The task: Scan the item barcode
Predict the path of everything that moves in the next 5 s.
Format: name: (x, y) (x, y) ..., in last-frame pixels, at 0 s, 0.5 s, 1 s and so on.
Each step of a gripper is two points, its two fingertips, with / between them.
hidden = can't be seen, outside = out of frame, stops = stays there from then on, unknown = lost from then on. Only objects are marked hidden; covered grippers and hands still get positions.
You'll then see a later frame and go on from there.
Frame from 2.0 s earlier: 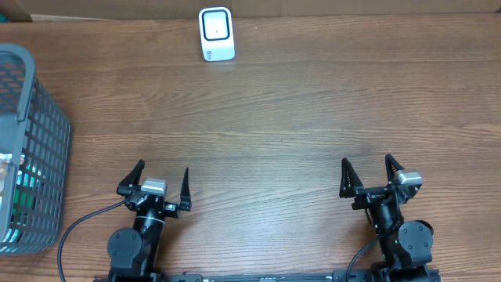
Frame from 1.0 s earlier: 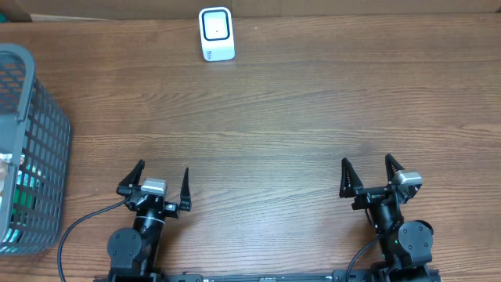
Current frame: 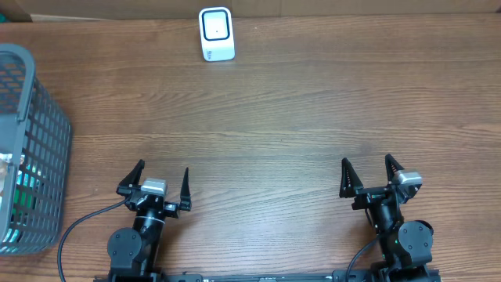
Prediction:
robot's left gripper: (143, 162)/(185, 169) (142, 162)/(185, 169) (141, 135)/(185, 145) (156, 112)/(197, 121) (162, 107)/(199, 105) (13, 94)/(53, 56) outside outside/(11, 174) (3, 225)/(18, 183) (5, 229)/(21, 188) (16, 221)/(33, 182)

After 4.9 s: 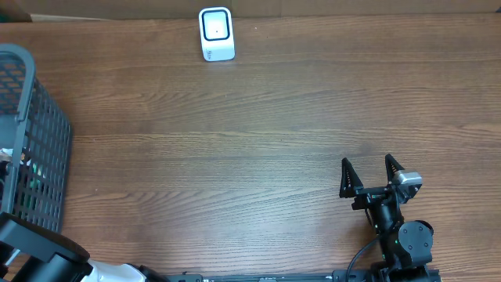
green-lidded jar: (21, 198) (21, 198) hidden hidden hidden (155, 70) (211, 106) (266, 141) (270, 139) stops
robot's left gripper: (12, 221)/(29, 181) (16, 220)/(32, 181) (26, 214)/(37, 190) outside/(8, 170) outside/(16, 60) (153, 86)/(183, 77) (236, 127)/(262, 127) (253, 140)/(277, 141) (258, 141)/(280, 141) (250, 145)/(286, 144) (254, 125)/(294, 125)

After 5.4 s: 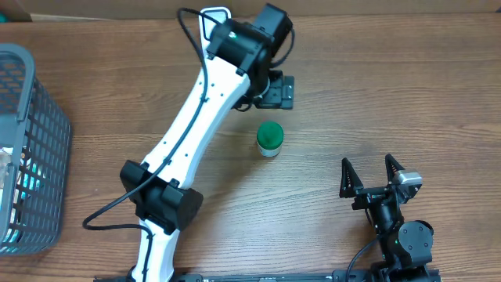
beige and brown snack pouch: (8, 175) (8, 175) (8, 175) (8, 175) (8, 175) (8, 175) (8, 175) (5, 169) (4, 137) (2, 82) (9, 48)
robot's left gripper: (241, 105)/(284, 105) (178, 74)/(222, 62) (27, 86)/(67, 47) outside outside outside outside/(20, 182) outside/(11, 198) outside outside outside

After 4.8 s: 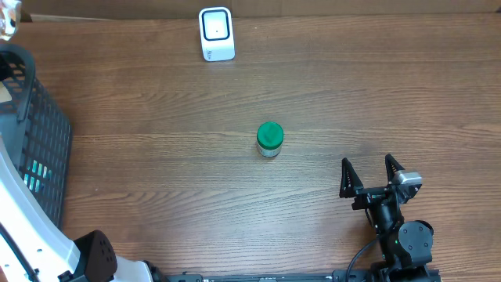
beige and brown snack pouch: (2, 50) (49, 64) (160, 116) (213, 138) stops
robot's left gripper: outside (74, 67)/(75, 67) (199, 135)/(199, 135) (216, 147)/(224, 144) (190, 100)/(225, 85) (24, 94)/(61, 59) outside outside/(21, 161) (10, 184)/(37, 158) (23, 185)/(48, 164) (34, 179)/(36, 177)

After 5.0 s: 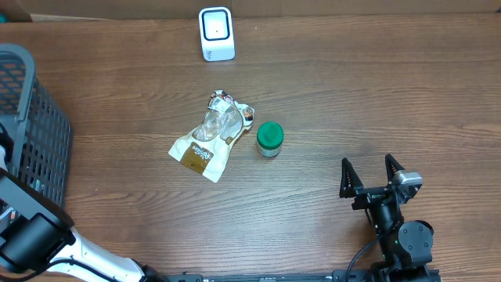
teal tissue pack: hidden hidden (135, 108) (160, 139) (169, 144) stops
robot's left gripper: (34, 179)/(36, 178) outside (133, 97)/(136, 95) (158, 130)/(160, 128) (172, 136)/(175, 134) (156, 129)/(190, 112) (63, 75)/(111, 47) outside outside/(4, 178) (4, 206)/(19, 184) (14, 201)/(15, 201)

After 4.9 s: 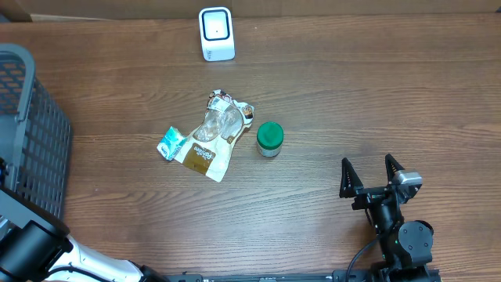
orange tissue pack: hidden hidden (33, 56) (80, 86) (140, 123) (149, 138) stops
robot's left gripper: (14, 203)/(17, 199) outside outside (143, 102)/(143, 102) (159, 128)/(159, 128) (150, 139)/(163, 138) (138, 107)/(168, 103) (36, 97)/(72, 76) outside outside/(11, 197) (5, 238)/(22, 216)

